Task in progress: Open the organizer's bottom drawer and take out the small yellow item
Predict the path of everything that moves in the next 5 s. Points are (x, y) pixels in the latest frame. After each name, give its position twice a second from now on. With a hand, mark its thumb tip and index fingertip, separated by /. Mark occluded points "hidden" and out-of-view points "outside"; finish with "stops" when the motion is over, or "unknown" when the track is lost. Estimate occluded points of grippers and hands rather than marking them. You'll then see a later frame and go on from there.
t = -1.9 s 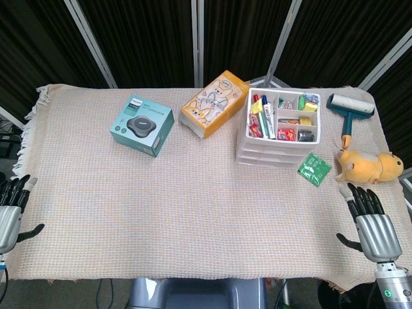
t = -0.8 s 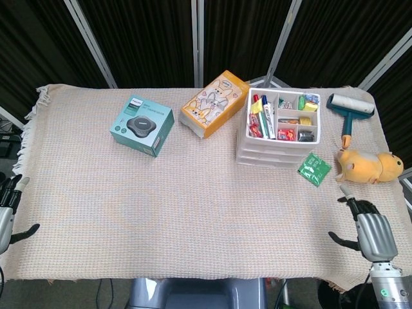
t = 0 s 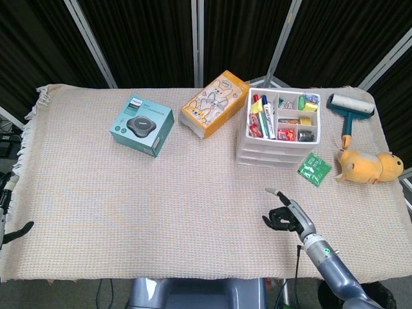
clear bottom drawer: (267, 153) (267, 153) (267, 153) (267, 153) (267, 153) (267, 153) (267, 153) (267, 153) (265, 154) (263, 160) (263, 160)
left robot hand: (33, 223)/(17, 176) (35, 221)/(21, 175) (37, 220)/(23, 174) (38, 219)/(25, 172) (39, 218)/(26, 172) (39, 217)/(26, 171) (39, 217)/(27, 171) (42, 218)/(31, 172) (43, 218)/(32, 172) (44, 220)/(33, 173) (45, 221)/(35, 174)
right robot hand: (263, 216)/(266, 189) (253, 207)/(256, 185) (247, 193)/(251, 178) (246, 183)/(251, 170) (250, 179)/(256, 167) (252, 175)/(258, 166) (253, 173)/(257, 165) (254, 170)/(257, 164) (252, 172)/(254, 165) (249, 181)/(250, 172) (248, 187)/(251, 175)

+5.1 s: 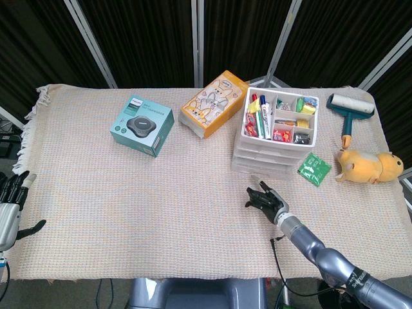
clear bottom drawer: (263, 160) (263, 160) (263, 160) (263, 160) (263, 162) (262, 170) (260, 178) (259, 182) stops
small yellow block: hidden hidden hidden hidden hidden (285, 170) (284, 177) (283, 181) stops
small white box: hidden hidden hidden hidden hidden (282, 166) (282, 172) (281, 176) stops
black clip: hidden hidden hidden hidden hidden (271, 167) (270, 173) (270, 176) stops
right robot hand: (248, 188)/(252, 176) (250, 205)/(257, 180) (274, 198)/(288, 167) (270, 196)/(283, 168) (269, 195)/(279, 173) (268, 203)/(276, 183) (268, 213)/(276, 193) (267, 220)/(275, 196) (267, 220)/(277, 190) (270, 207)/(278, 180) (270, 196)/(274, 175)

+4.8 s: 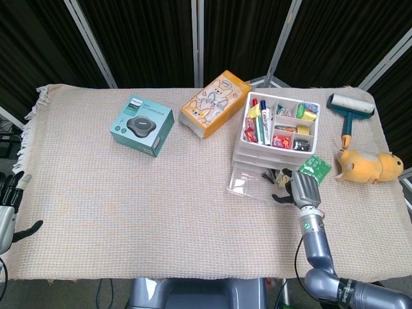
left robot hand: (42, 221)/(30, 175) (44, 221)/(32, 175) (44, 221)/(33, 175) (44, 221)/(34, 175) (45, 222)/(34, 175) (46, 222)/(36, 176) (47, 224)/(37, 177) (48, 225)/(39, 178) (49, 225)/(41, 178) stops
right robot hand: (272, 195)/(278, 176) (267, 198)/(269, 175) (268, 194)/(268, 174) (267, 191)/(267, 173) (267, 187)/(268, 173) (270, 183)/(267, 170) (276, 191)/(268, 171) (284, 198)/(272, 173) (292, 198)/(283, 179) (294, 194)/(286, 177) (296, 194)/(289, 177)

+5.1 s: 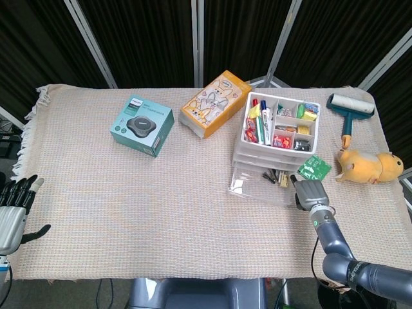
small yellow block: (284, 181) (278, 187) (274, 191) (274, 191) (274, 191) (274, 191) (274, 191) (274, 191) (274, 191) (275, 192) (277, 194)
small white box: (282, 176) (280, 181) (279, 184) (279, 184) hidden hidden hidden hidden hidden hidden hidden
right robot hand: (296, 194)/(290, 176) (291, 199)/(283, 182) (286, 201)/(279, 179) (286, 194)/(279, 172) (282, 194)/(271, 175) (277, 196)/(264, 179) (277, 195)/(262, 178) (278, 195)/(265, 180) (279, 196)/(266, 181) (279, 196)/(267, 184) (280, 197)/(269, 186)

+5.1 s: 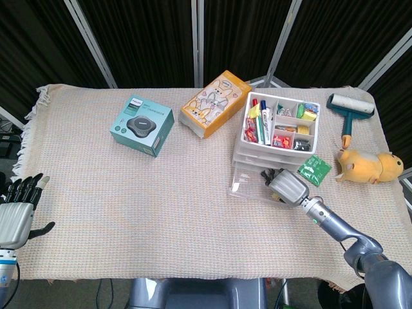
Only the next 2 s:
small yellow block: (277, 194) (279, 192) (287, 189) (304, 213) (310, 229)
right robot hand: (280, 198)/(269, 186) (281, 196)/(270, 184) (289, 194)/(279, 180) (317, 198)/(306, 180) (330, 198)/(321, 173)

